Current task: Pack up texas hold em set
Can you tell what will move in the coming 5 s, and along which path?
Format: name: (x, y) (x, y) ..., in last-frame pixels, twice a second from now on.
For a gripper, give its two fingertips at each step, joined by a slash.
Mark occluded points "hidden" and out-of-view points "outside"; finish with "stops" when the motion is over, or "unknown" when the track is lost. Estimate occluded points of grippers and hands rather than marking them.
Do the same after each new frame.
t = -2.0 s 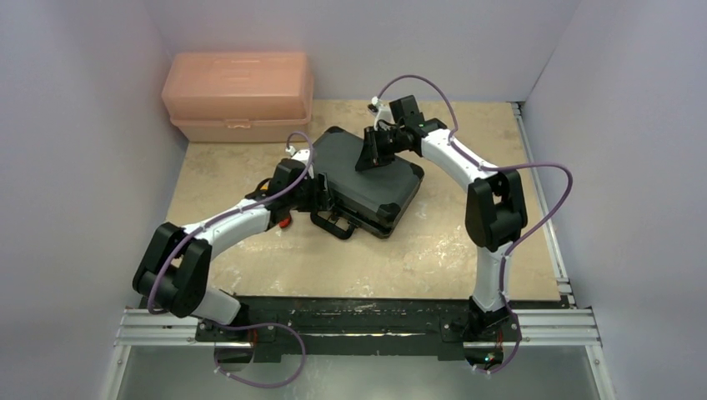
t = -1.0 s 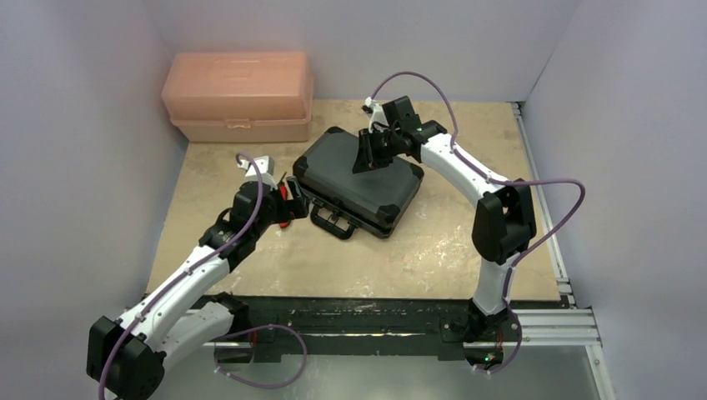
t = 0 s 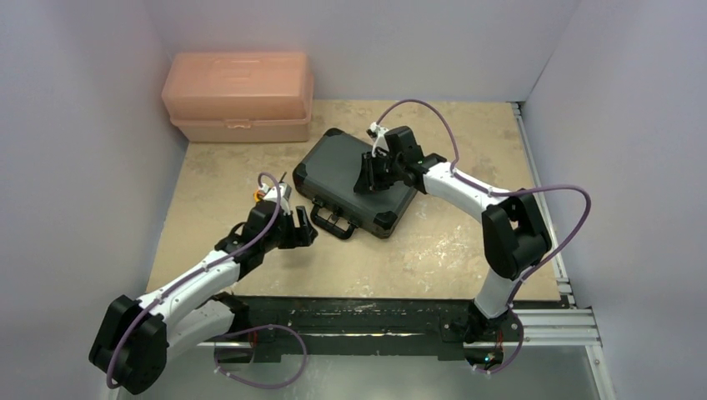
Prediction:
robot's left gripper: (296, 234)/(316, 233) (303, 230)/(320, 229) (309, 234)/(319, 233) (317, 235)/(319, 235) (323, 230)/(323, 230) (326, 223)/(326, 223) (328, 223)/(328, 223) (335, 214)/(335, 214) stops
robot's right gripper: (355, 191)/(359, 190) (346, 181)/(352, 181) (339, 184)/(344, 183) stops

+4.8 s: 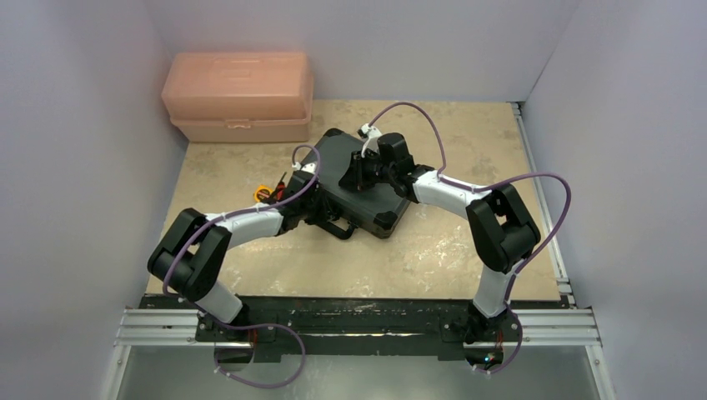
robot's left gripper: (334, 215)/(334, 215) (334, 216)/(334, 216) (334, 217)/(334, 217) (332, 217)/(332, 217) (330, 208)/(330, 208) (321, 201)/(321, 201) (306, 196)/(313, 194) (283, 194)/(311, 190) (256, 191)/(289, 191) (233, 184)/(271, 188) (228, 191)/(267, 197)
robot's right gripper: (341, 188)/(343, 188) (340, 188)/(343, 187) (340, 188)/(343, 188) (340, 188)/(342, 187) (340, 187)/(342, 186) (341, 190)/(345, 189) (347, 194)/(356, 191) (346, 170)/(365, 164) (360, 155)/(385, 143) (384, 149)/(412, 137) (387, 169)/(415, 159)

